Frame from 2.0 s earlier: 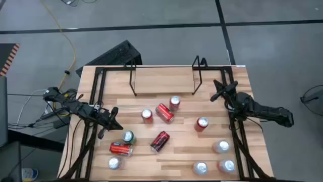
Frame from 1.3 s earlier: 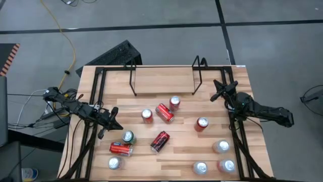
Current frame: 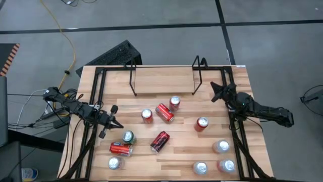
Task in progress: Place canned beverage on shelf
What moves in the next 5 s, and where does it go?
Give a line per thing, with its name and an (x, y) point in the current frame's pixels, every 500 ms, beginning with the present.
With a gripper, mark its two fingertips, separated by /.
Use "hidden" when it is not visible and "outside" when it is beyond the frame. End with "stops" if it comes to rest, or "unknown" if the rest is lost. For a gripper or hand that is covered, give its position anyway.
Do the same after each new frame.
robot's left gripper: (124, 128)/(124, 128) (125, 124)/(125, 124) (123, 113)/(123, 113) (115, 102)/(115, 102) (108, 97)/(108, 97) (123, 105)/(122, 109) (128, 102)/(129, 113) (135, 104)/(136, 115) (144, 105)/(145, 115) (149, 108)/(149, 118) (149, 107)/(149, 117)

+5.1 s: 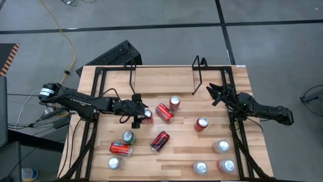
red soda can: (148, 117) (148, 116) (148, 116) (148, 116) (148, 116) (150, 116) (147, 109) (146, 102) (144, 94) (143, 88) (146, 85)
robot's left gripper: (149, 108)/(148, 117) (149, 106)/(149, 115) (149, 106)/(148, 117) (148, 107)/(148, 119) (149, 109)/(148, 120) (149, 110)/(149, 120) (148, 102)/(151, 111) (145, 83)/(151, 91) (141, 74)/(147, 82) (144, 78)/(148, 86) (145, 76)/(149, 86)

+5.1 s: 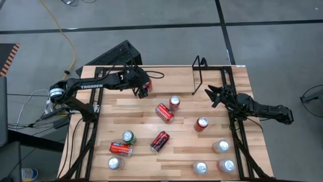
robot's left gripper: (145, 76)/(148, 86) (140, 73)/(144, 84) (131, 76)/(135, 88) (127, 80)/(131, 91) (126, 79)/(131, 90) (126, 79)/(131, 90) (126, 80)/(131, 90) (126, 80)/(131, 90) stops
robot's right gripper: (205, 89)/(208, 86) (212, 82)/(215, 77) (192, 75)/(197, 69) (195, 63)/(202, 60) (211, 69)/(214, 68) (204, 71)/(206, 70) (198, 72)/(201, 71) (190, 61)/(192, 59) (159, 81)/(162, 73) (144, 82)/(149, 72) (141, 83)/(146, 74)

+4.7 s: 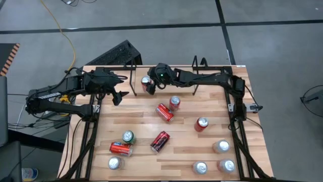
red soda can: (147, 84) (146, 84) (147, 84) (148, 83) (149, 81) (149, 81) (146, 86) (146, 93) (151, 110) (153, 120) (154, 123)
robot's left gripper: (124, 82)/(129, 92) (124, 82)/(129, 92) (124, 82)/(129, 92) (124, 82)/(129, 92) (124, 82)/(129, 91) (124, 82)/(129, 91) (127, 87)/(131, 97) (133, 92)/(133, 103) (136, 101)/(131, 113) (142, 108)/(133, 120) (152, 113)/(141, 123)
robot's right gripper: (142, 83)/(147, 74) (141, 85)/(146, 75) (142, 85)/(147, 76) (144, 84)/(150, 78) (145, 80)/(153, 77) (145, 79)/(153, 75) (142, 85)/(148, 78) (144, 95)/(145, 85) (155, 113)/(148, 102) (159, 125)/(149, 114) (160, 128)/(150, 117)

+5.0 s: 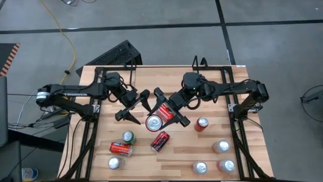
red soda can: (154, 123) (152, 119) (159, 125) (205, 144) (211, 144) stops
dark red soda can: (160, 142) (160, 142) (160, 142) (140, 134) (140, 128) (143, 124) (146, 120) (148, 116) (149, 114) (148, 116) (147, 117)
green soda can: (129, 138) (129, 138) (129, 138) (124, 138) (120, 138) stops
silver soda can: (221, 147) (221, 147) (221, 147) (224, 147) (234, 150) stops
robot's left gripper: (152, 113)/(141, 123) (153, 112)/(141, 123) (149, 119)/(135, 127) (151, 104)/(147, 113) (145, 100)/(141, 110) (144, 104)/(140, 115) (144, 110)/(138, 121) stops
robot's right gripper: (160, 128)/(150, 117) (159, 124)/(149, 113) (165, 122)/(153, 112) (159, 104)/(153, 96) (193, 113)/(197, 104) (204, 127)/(209, 118) (211, 144)/(216, 136) (212, 146)/(216, 138) (212, 147)/(215, 138) (211, 148)/(215, 137) (214, 148)/(218, 138)

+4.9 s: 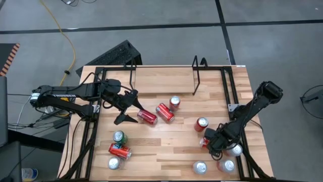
red soda can: (211, 144) (209, 142) (206, 142) (199, 136) (189, 135) (182, 133) (180, 127) (178, 124) (178, 125) (177, 126) (175, 127)
robot's right gripper: (214, 149)/(218, 138) (211, 148)/(215, 140) (209, 148)/(212, 140) (200, 139)/(203, 131) (194, 137)/(195, 129) (184, 136)/(182, 128) (181, 124)/(175, 119) (182, 124)/(174, 124) (182, 124)/(174, 125) (181, 126)/(173, 127) (178, 130)/(169, 129)

